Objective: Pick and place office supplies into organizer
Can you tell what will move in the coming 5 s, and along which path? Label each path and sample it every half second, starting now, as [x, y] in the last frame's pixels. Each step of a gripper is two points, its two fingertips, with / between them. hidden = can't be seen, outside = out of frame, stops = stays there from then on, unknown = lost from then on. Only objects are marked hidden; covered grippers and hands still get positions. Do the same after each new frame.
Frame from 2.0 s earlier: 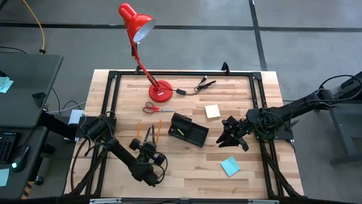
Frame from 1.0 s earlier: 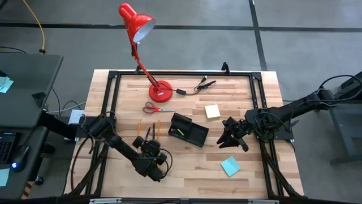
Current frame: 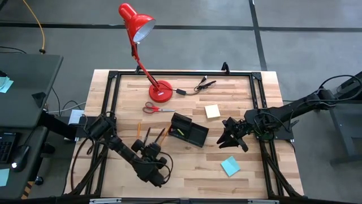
black pen: [157, 139] [159, 143] [169, 138] [188, 127] [200, 112] [202, 96] [195, 86] [177, 55] [216, 71] [243, 108] [217, 104]
robot's left gripper: [153, 146]/[153, 146] [154, 148]/[154, 148] [164, 144]/[164, 144] [172, 134]/[172, 134] [176, 129]/[176, 129] [176, 116]/[176, 116] [174, 103]/[174, 103] [168, 68]/[168, 68] [205, 81]/[205, 81] [233, 113]/[233, 113] [217, 119]/[217, 119]
robot's right gripper: [219, 147]/[217, 144] [219, 147]/[217, 144] [221, 149]/[218, 146] [229, 161]/[226, 158] [231, 163]/[227, 160] [231, 164]/[228, 161] [231, 164]/[227, 160] [227, 157]/[223, 154] stops

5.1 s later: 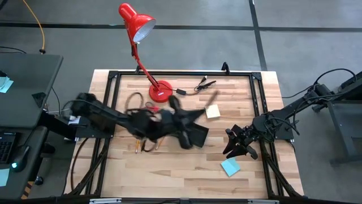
black pen: [210, 101] [187, 102] [175, 111] [170, 117] [175, 118] [179, 119] stops
robot's left gripper: [204, 111]/[204, 111] [176, 109]/[176, 109] [157, 110]/[157, 110] [157, 116]/[157, 116] [162, 114]/[162, 114] [166, 114]/[166, 115] [165, 109]/[163, 115] [153, 119]/[152, 124] [160, 143]/[162, 148] [142, 151]/[146, 154] [144, 155]/[148, 158]
robot's right gripper: [227, 157]/[224, 154] [222, 151]/[220, 148] [216, 140]/[215, 137] [215, 137]/[215, 134] [215, 135]/[215, 132] [215, 134]/[215, 131] [214, 133]/[215, 130] [215, 134]/[215, 131] [216, 141]/[216, 137] [219, 146]/[217, 142] [218, 145]/[217, 142]

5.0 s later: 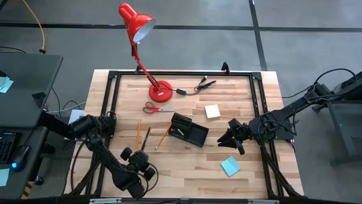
black pen: [146, 139] [146, 139] [146, 139] [146, 139] [146, 139] [146, 139] [146, 139] [147, 140] [149, 144] [152, 147] [153, 146]
robot's left gripper: [144, 155]/[148, 158] [141, 152]/[145, 155] [142, 147]/[145, 150] [149, 148]/[152, 151] [153, 153]/[153, 154] [149, 147]/[150, 148] [141, 142]/[144, 144] [141, 141]/[144, 143] [147, 143]/[148, 144] [150, 150]/[150, 150] [149, 150]/[149, 150]

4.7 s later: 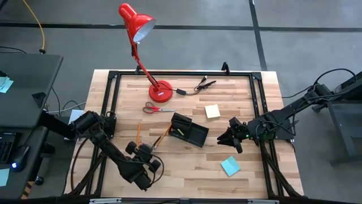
black pen: [153, 147] [154, 146] hidden hidden hidden [168, 169] [170, 170] [173, 173] [172, 171] [168, 167] [165, 163]
robot's left gripper: [150, 150]/[150, 150] [150, 148]/[150, 149] [165, 130]/[165, 130] [167, 137]/[168, 139] [171, 159]/[175, 163] [168, 172]/[171, 174] [169, 176]/[170, 177] [168, 183]/[169, 184] [165, 180]/[166, 181] [162, 171]/[163, 172] [159, 166]/[159, 166]
robot's right gripper: [217, 143]/[217, 140] [217, 142]/[217, 139] [217, 143]/[217, 140] [219, 146]/[218, 143] stops

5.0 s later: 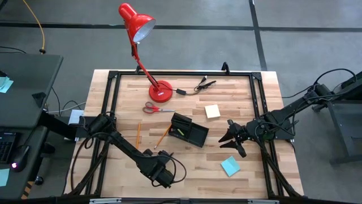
black pen: [165, 163] [170, 153] hidden hidden hidden [185, 116] [188, 107] [191, 108] [175, 114] [167, 115] [168, 116]
robot's left gripper: [159, 166]/[159, 166] [161, 163]/[161, 163] [167, 140]/[167, 140] [170, 128]/[170, 128] [170, 125]/[170, 125] [170, 124]/[170, 124] [178, 114]/[178, 114] [186, 113]/[186, 113] [170, 118]/[170, 118] [153, 120]/[153, 120] [151, 120]/[151, 120]
robot's right gripper: [220, 147]/[219, 142] [220, 146]/[218, 142] [220, 147]/[219, 143] [221, 149]/[220, 144] [221, 148]/[219, 144] [220, 148]/[219, 143] [221, 148]/[219, 144] [221, 148]/[219, 143] [220, 147]/[219, 142] [218, 141]/[218, 137] [218, 135]/[218, 132]

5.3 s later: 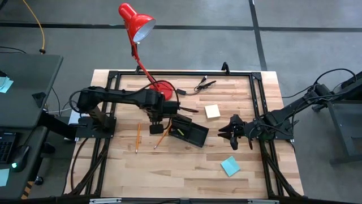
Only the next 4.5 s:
black pen: [173, 117] [178, 118] [180, 118] [181, 118] hidden [182, 119] stops
robot's left gripper: [157, 117]/[157, 117] [161, 116]/[161, 116] [163, 116]/[163, 117] [173, 104]/[172, 109] [199, 113]/[200, 117] [194, 134]/[196, 138] [166, 146]/[168, 149] [163, 144]/[165, 147] [158, 141]/[161, 143] [159, 141]/[162, 144]
robot's right gripper: [218, 135]/[219, 131] [219, 135]/[220, 132] [219, 134]/[220, 131] [219, 132]/[220, 129] [219, 134]/[220, 132] [218, 136]/[219, 134] [221, 145]/[222, 142] [221, 145]/[221, 142] [222, 147]/[222, 143] [225, 152]/[226, 148]

